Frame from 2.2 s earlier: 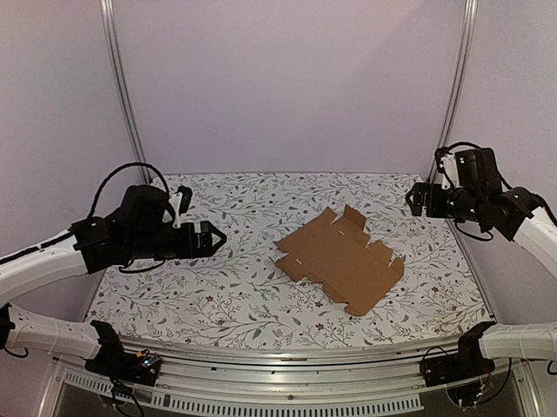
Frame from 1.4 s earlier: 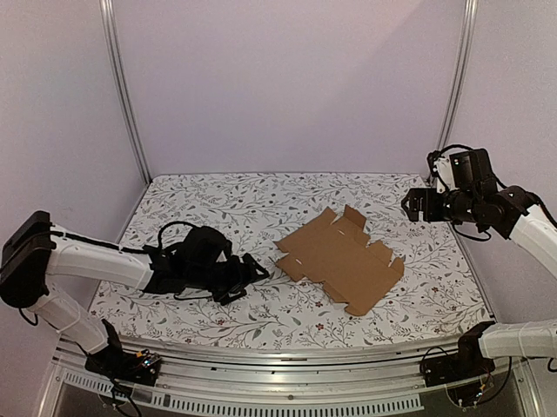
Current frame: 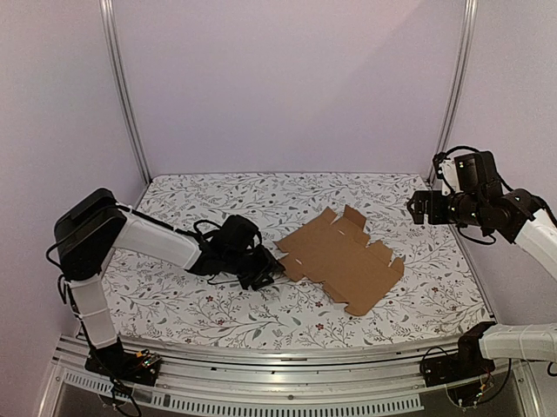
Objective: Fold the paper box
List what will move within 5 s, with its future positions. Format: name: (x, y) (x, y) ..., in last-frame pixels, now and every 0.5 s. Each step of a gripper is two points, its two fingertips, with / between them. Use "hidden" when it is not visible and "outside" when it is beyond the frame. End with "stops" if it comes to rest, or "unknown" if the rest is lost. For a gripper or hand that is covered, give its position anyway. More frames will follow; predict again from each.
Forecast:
brown cardboard box blank: (341, 259) (339, 261) (337, 264) (327, 263) (313, 263) (298, 264) (283, 269) (276, 275) stops
robot's left gripper: (273, 279)/(284, 268) (276, 274)/(282, 268) (275, 270)/(275, 270) (265, 260)/(265, 260) (247, 248)/(247, 248) (228, 236)/(228, 236) (226, 236)/(226, 236) (223, 234)/(224, 234) (222, 234)/(222, 234) (222, 236)/(223, 236) (204, 221)/(219, 228)
robot's right gripper: (409, 205)/(442, 205) (407, 211)/(440, 210) (399, 213)/(431, 213) (381, 201)/(409, 196) (350, 194)/(371, 174) (334, 207)/(346, 180) (318, 219)/(323, 195) (312, 233)/(315, 216) (312, 243)/(315, 229) (311, 239)/(312, 239) (314, 238)/(314, 238)

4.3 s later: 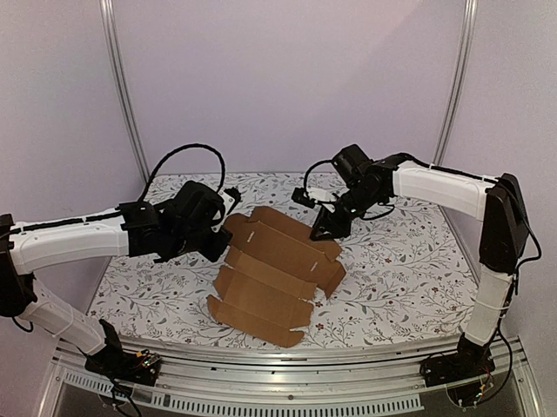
brown cardboard box blank: (274, 275) (273, 275) (272, 275) (271, 276) (268, 271) (263, 265) (258, 262) (257, 262) (264, 267) (265, 278) (262, 282)
robot's left gripper: (222, 234)/(223, 234) (214, 232)/(223, 237) (205, 212)/(222, 219) (237, 210)/(237, 210) (232, 207)/(232, 207) (236, 213)/(236, 213) (244, 218)/(244, 218) (247, 216)/(247, 216) (224, 229)/(224, 229) (216, 241)/(216, 241) (219, 241)/(219, 241)
robot's right gripper: (311, 239)/(313, 233) (314, 241)/(314, 241) (311, 238)/(311, 238) (309, 238)/(309, 237) (306, 236)/(306, 235) (304, 229)/(304, 228) (299, 229)/(299, 228) (299, 228)/(300, 227) (306, 235)/(307, 234) (313, 246)/(314, 246) (311, 254)/(311, 254)

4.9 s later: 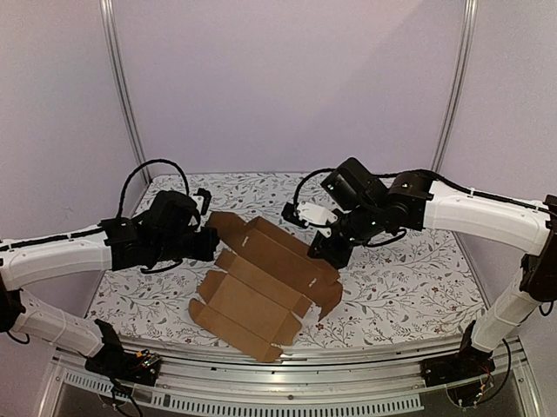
brown cardboard box blank: (263, 285) (260, 275) (260, 267) (262, 262) (271, 264) (287, 278) (298, 293) (300, 301) stops
robot's left gripper: (218, 240)/(218, 240) (225, 247)/(225, 247) (233, 250)/(233, 250) (235, 249)/(235, 249) (219, 239)/(220, 239) (203, 246)/(203, 246) (225, 255)/(225, 255) (244, 263)/(244, 263) (246, 273)/(246, 273) (249, 275)/(249, 275) (252, 281)/(252, 281)
robot's right gripper: (310, 255)/(310, 254) (309, 248)/(309, 247) (308, 242)/(308, 242) (307, 242)/(307, 241) (316, 236)/(317, 236) (324, 241)/(324, 240) (320, 246)/(320, 246) (317, 252)/(317, 251) (315, 256)/(315, 255) (315, 263)/(315, 262) (312, 260)/(312, 260)

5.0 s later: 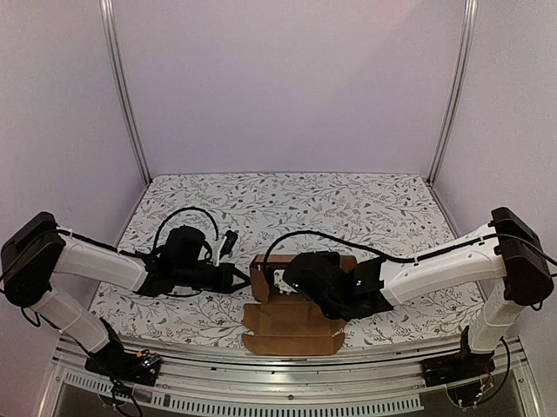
brown cardboard box blank: (298, 303) (296, 301) (295, 302) (293, 305) (291, 309) (289, 305) (289, 305) (289, 309) stops
robot's left gripper: (251, 282)/(251, 282) (248, 280)/(248, 280) (245, 283)/(245, 283) (243, 284)/(243, 284) (239, 281)/(242, 282) (237, 280)/(241, 281) (237, 277)/(241, 278) (237, 277)/(241, 278) (241, 286)/(244, 286) (243, 293)/(247, 295) (245, 290)/(252, 293)
robot's right gripper: (312, 259)/(312, 258) (312, 259)/(312, 259) (312, 263)/(312, 263) (309, 267)/(309, 266) (306, 269)/(306, 269) (301, 266)/(301, 265) (302, 267)/(302, 266) (305, 276)/(305, 276) stops

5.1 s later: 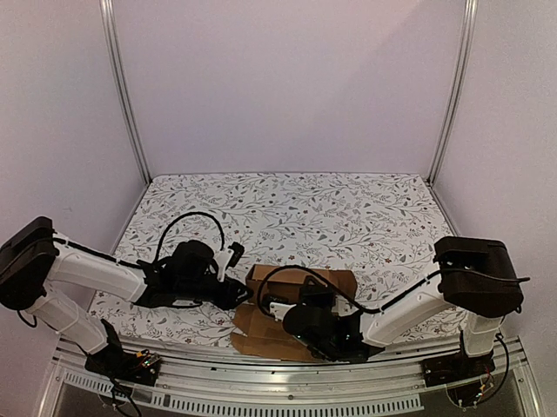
brown cardboard box blank: (292, 312) (292, 312) (292, 311) (291, 310) (296, 308) (305, 310) (312, 311) (315, 312) stops
robot's left gripper: (246, 291)/(253, 294) (253, 286)/(260, 290) (255, 283)/(261, 286) (262, 280)/(263, 281) (270, 273)/(270, 273) (283, 273)/(284, 273) (292, 274)/(293, 275) (295, 274)/(296, 274) (297, 273)/(297, 274) (297, 273)/(298, 274) (296, 277)/(300, 281)
robot's right gripper: (308, 279)/(308, 278) (308, 279)/(308, 279) (308, 279)/(308, 279) (299, 289)/(302, 278) (288, 299)/(299, 269) (302, 260)/(316, 243) (308, 245)/(308, 245) (301, 257)/(301, 257) stops

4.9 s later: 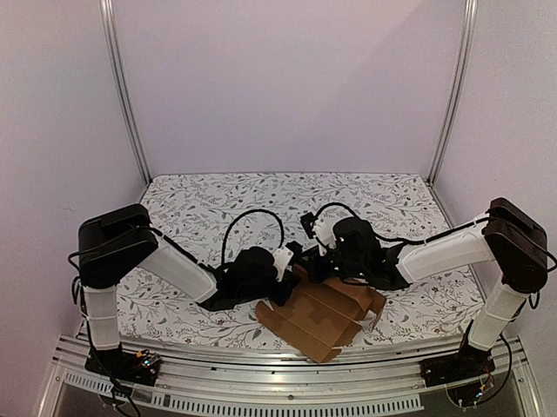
brown cardboard box blank: (318, 309) (317, 309) (316, 309) (303, 298) (294, 293) (294, 293) (295, 294) (296, 295) (298, 295) (301, 293) (304, 294)
robot's left gripper: (296, 276)/(300, 280) (300, 272)/(305, 276) (301, 272)/(302, 273) (281, 267)/(281, 267) (264, 264)/(265, 264) (257, 273)/(258, 273) (261, 278)/(262, 278) (262, 279)/(263, 279) (265, 280)/(266, 280) stops
robot's right gripper: (297, 258)/(297, 258) (297, 258)/(297, 258) (298, 260)/(299, 259) (315, 251)/(323, 248) (343, 256)/(354, 251) (350, 266)/(350, 265) (339, 263)/(340, 263) (330, 267)/(330, 267) (340, 262)/(341, 262) (344, 281)/(344, 281) (350, 297)/(350, 296)

